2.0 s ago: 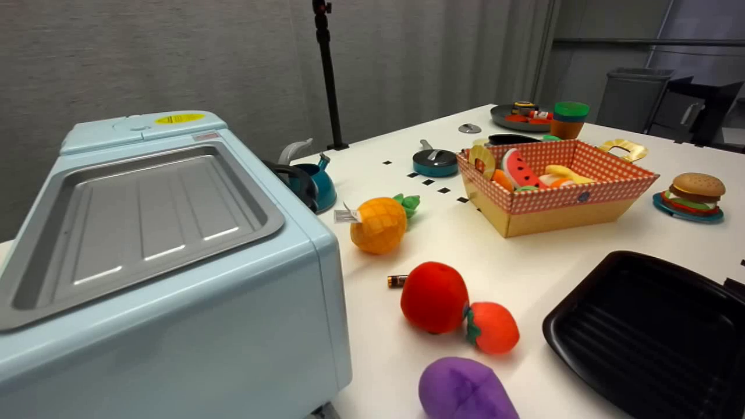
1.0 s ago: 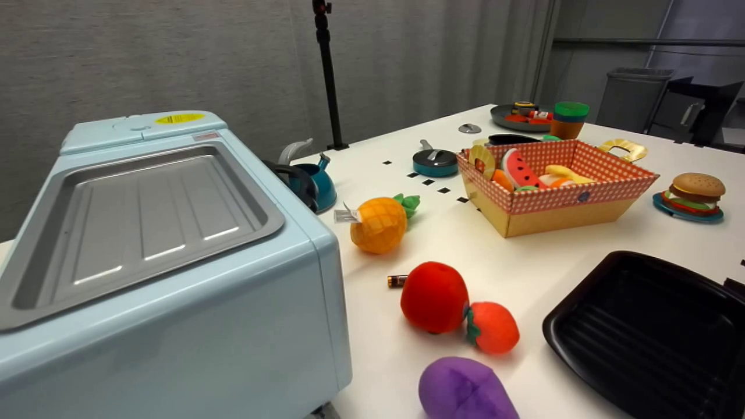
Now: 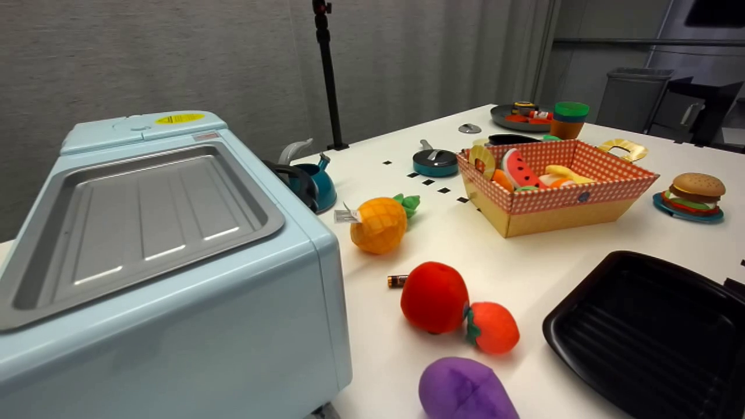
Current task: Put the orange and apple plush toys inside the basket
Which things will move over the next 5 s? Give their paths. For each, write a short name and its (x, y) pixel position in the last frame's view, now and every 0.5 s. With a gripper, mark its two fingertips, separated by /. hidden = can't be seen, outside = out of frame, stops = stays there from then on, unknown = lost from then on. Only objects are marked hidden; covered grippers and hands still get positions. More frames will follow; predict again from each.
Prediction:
purple plush eggplant: (468, 398) (468, 398) (468, 398) (468, 398) (468, 398) (468, 398) (468, 398) (468, 398) (468, 398) (467, 398) (451, 405)
gripper: (713, 16)/(716, 23) (700, 41)/(698, 60) (628, 123)/(617, 166) (591, 172)/(577, 227) (565, 199)/(548, 263) (547, 224)/(529, 288) (533, 243)/(512, 305) (523, 259)/(497, 319) (515, 278)/(487, 338) (516, 299)/(490, 358) (503, 314)/(479, 368)

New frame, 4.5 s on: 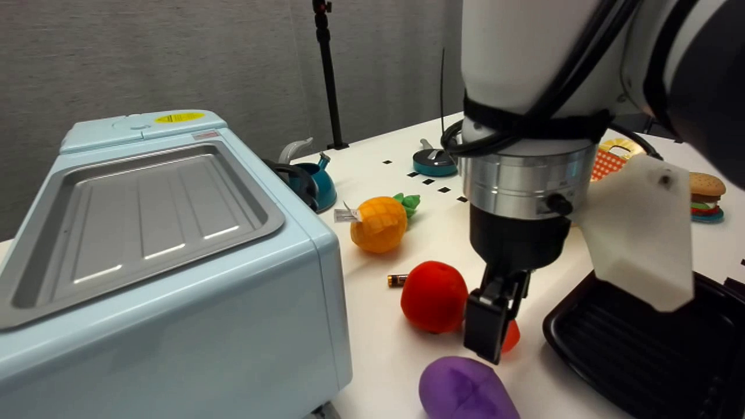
small orange-red plush fruit: (492, 327) (493, 328) (494, 329) (504, 300) (521, 246) (537, 175) (547, 148) (553, 140) (559, 134) (553, 136) (541, 172)
purple plush eggplant: (468, 398) (452, 404) (436, 411) (427, 415) stops
gripper: (516, 298)/(490, 357) (504, 312)/(479, 368) (495, 335)/(484, 357) (498, 320)/(491, 331) (521, 256)/(513, 265) (537, 189)/(528, 195) (546, 163)/(535, 167) (548, 161)/(536, 164) (561, 149)/(550, 151) (556, 152)/(542, 154) (569, 147)/(524, 153)

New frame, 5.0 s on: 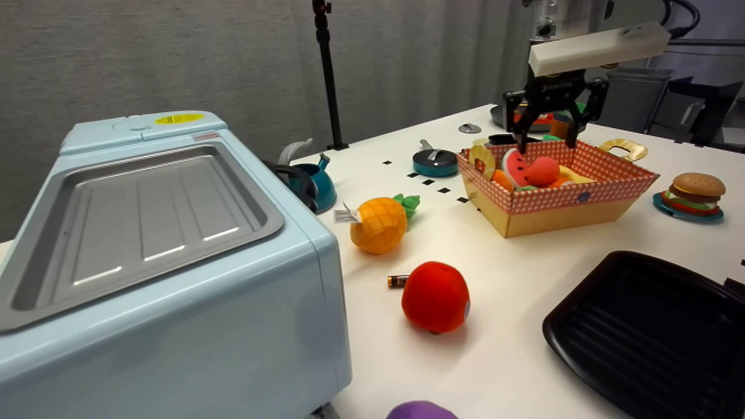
gripper: (569, 147)/(524, 153) (571, 141)/(515, 147) (556, 112)/(498, 116) (544, 66)/(476, 67) (525, 101)/(453, 110) (503, 202)/(438, 229) (479, 224)/(417, 256) (471, 243)/(412, 276) (474, 263)/(418, 299) (474, 278)/(420, 316) (466, 289)/(424, 320)

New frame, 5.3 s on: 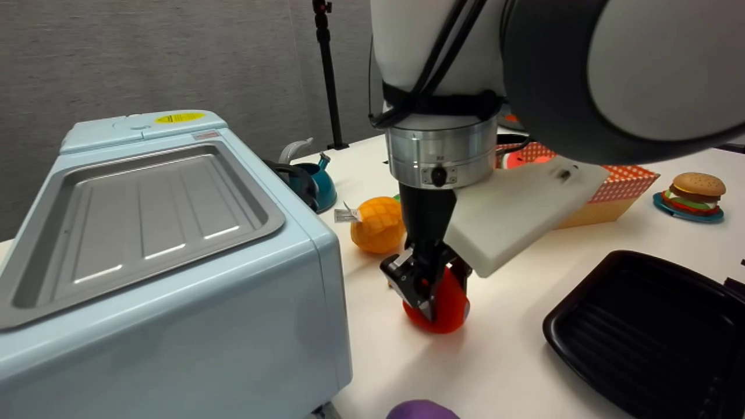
red plush apple: (436, 298) (461, 249) (485, 201) (508, 161) (531, 137) (549, 135) (568, 133) (575, 145) (591, 161) (602, 168) (602, 168)
gripper: (457, 295)/(429, 316) (455, 285)/(440, 295) (489, 220)/(476, 226) (527, 156)/(512, 160) (547, 141)/(531, 144) (572, 131)/(556, 132) (585, 134)/(570, 135) (596, 139)/(559, 142) (609, 130)/(545, 136) (606, 116)/(542, 121) (608, 82)/(540, 84)

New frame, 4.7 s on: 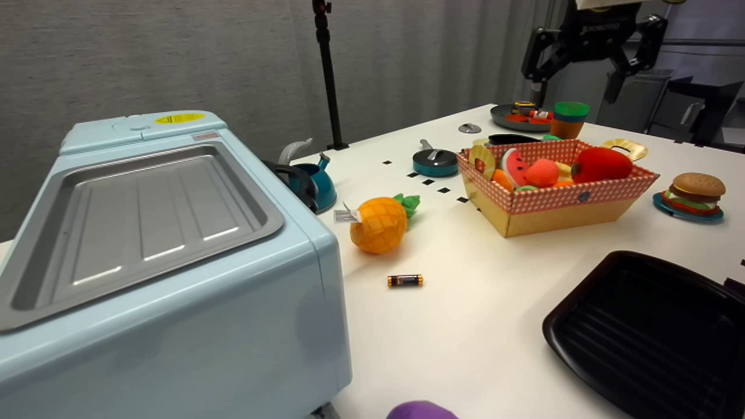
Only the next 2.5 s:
gripper: (607, 101)/(541, 105) (613, 70)/(543, 72) stops

